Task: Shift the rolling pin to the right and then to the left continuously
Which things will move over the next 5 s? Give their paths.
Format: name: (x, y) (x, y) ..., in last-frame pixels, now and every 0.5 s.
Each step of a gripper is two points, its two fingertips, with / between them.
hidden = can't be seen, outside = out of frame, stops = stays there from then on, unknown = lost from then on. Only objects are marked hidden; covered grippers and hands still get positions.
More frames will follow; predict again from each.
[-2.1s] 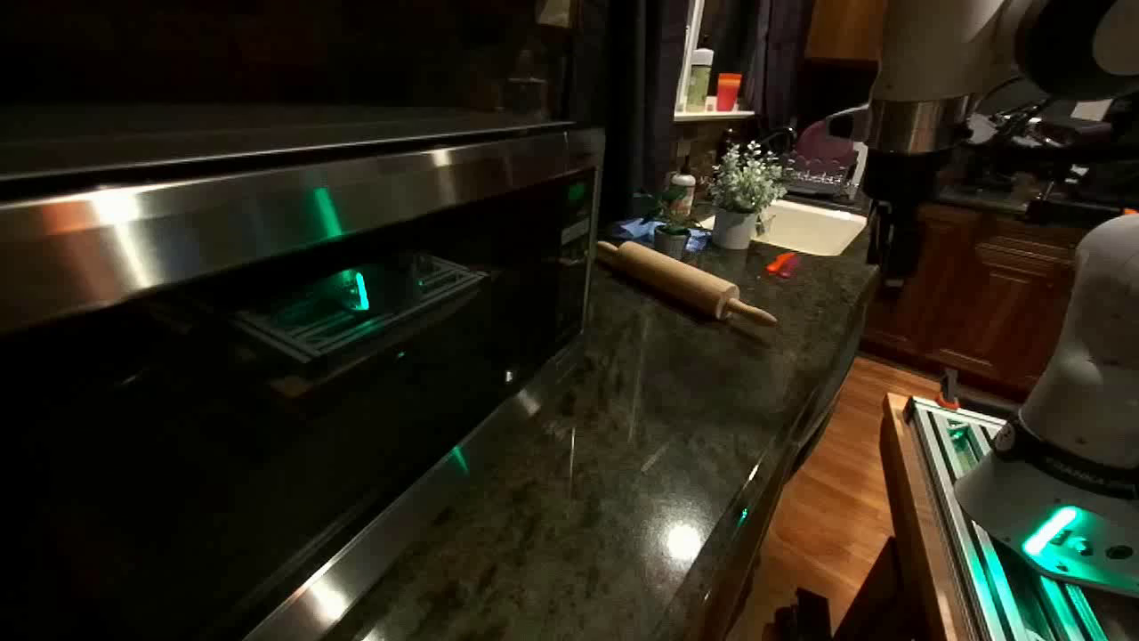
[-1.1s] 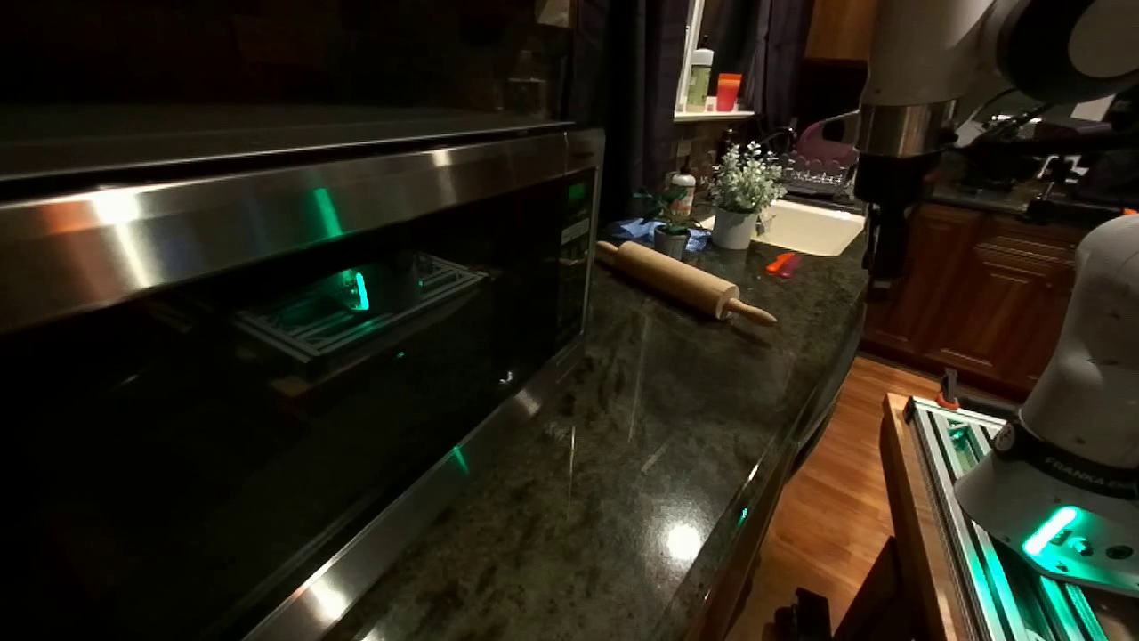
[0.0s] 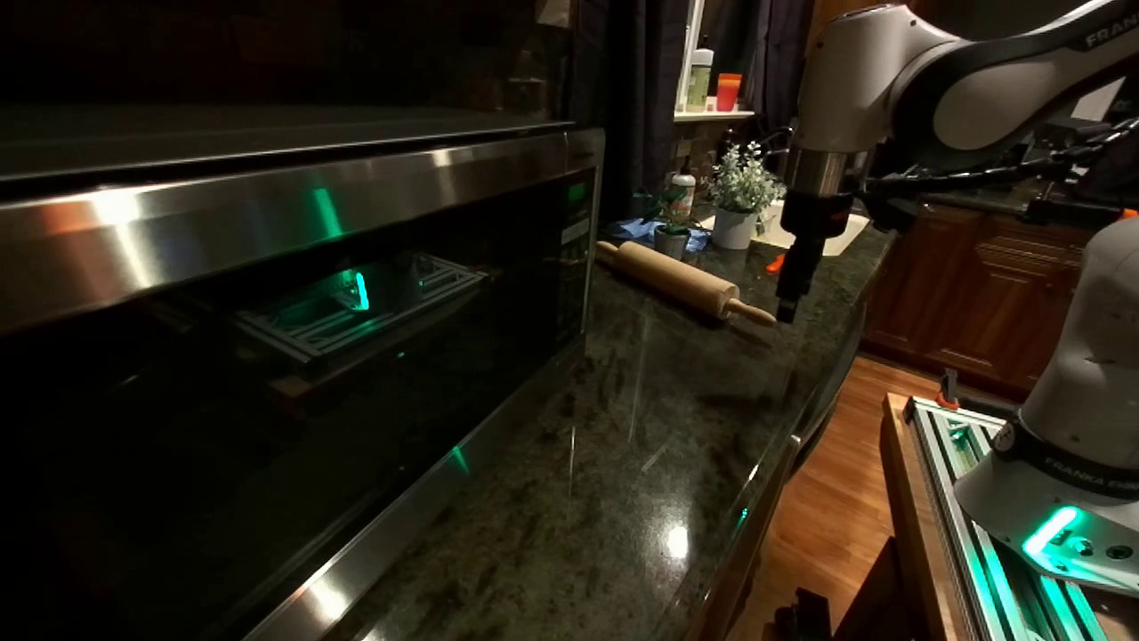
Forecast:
wooden rolling pin: (676, 280) (676, 280) (676, 280) (676, 280) (676, 280) (674, 280) (670, 281) (664, 283) (655, 288) stops
gripper: (799, 292)/(785, 320) (790, 284)/(769, 306) (781, 291)/(758, 312) (773, 296)/(748, 316) (772, 296)/(748, 316) (764, 297)/(738, 314) (753, 314)/(739, 323) (751, 319)/(743, 324) (747, 322)/(739, 328) (739, 328)/(733, 334) (734, 332)/(729, 339)

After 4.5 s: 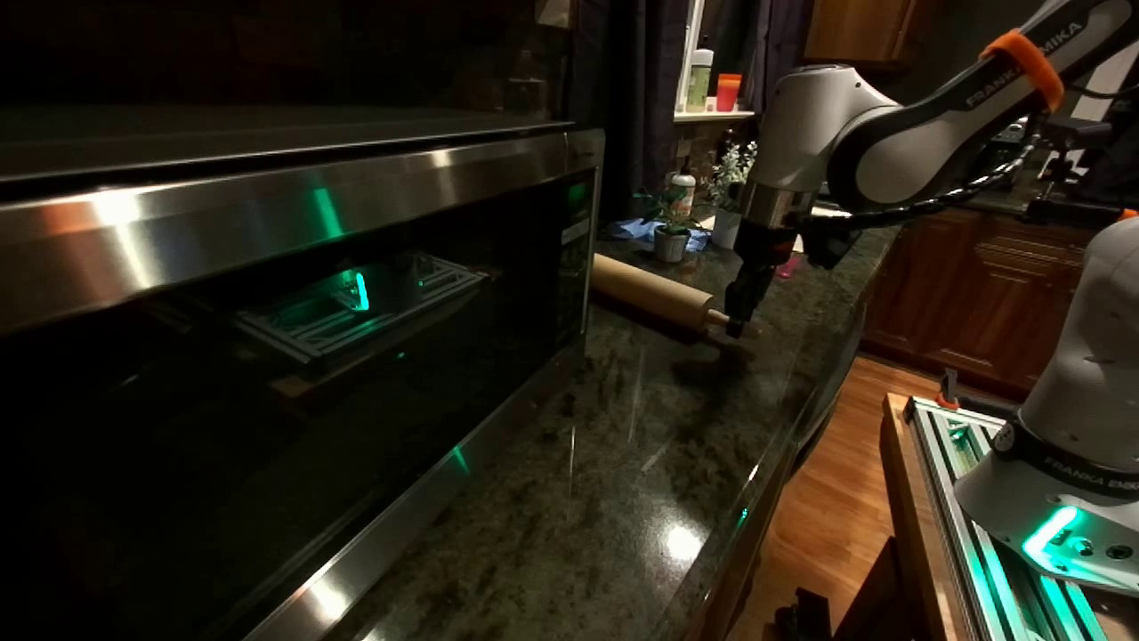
wooden rolling pin: (648, 292) (648, 293) (648, 293) (659, 289) (678, 280) (688, 275) (677, 279) (666, 285) (664, 291) stops
gripper: (739, 327)/(733, 334) (734, 332)/(729, 339) (734, 332)/(729, 339) (748, 327)/(740, 331) (754, 326)/(743, 328) (751, 327)/(738, 327) (748, 329)/(738, 331) (755, 328)/(749, 333) (763, 327)/(760, 335) stops

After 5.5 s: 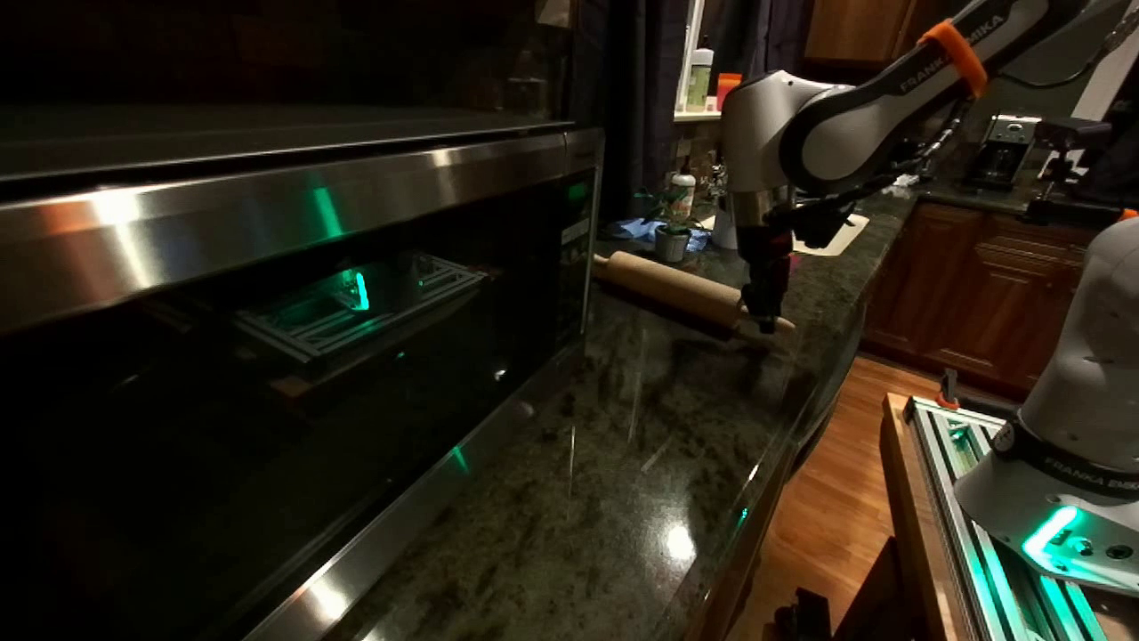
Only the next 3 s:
wooden rolling pin: (676, 288) (693, 281) (698, 281) (692, 281) (680, 284) (662, 287) (642, 291)
gripper: (774, 323)/(768, 331) (776, 321)/(767, 327) (775, 322)/(765, 328) (783, 307)/(754, 324) (777, 264)/(741, 284) (780, 237)/(739, 252) (777, 220)/(735, 231)

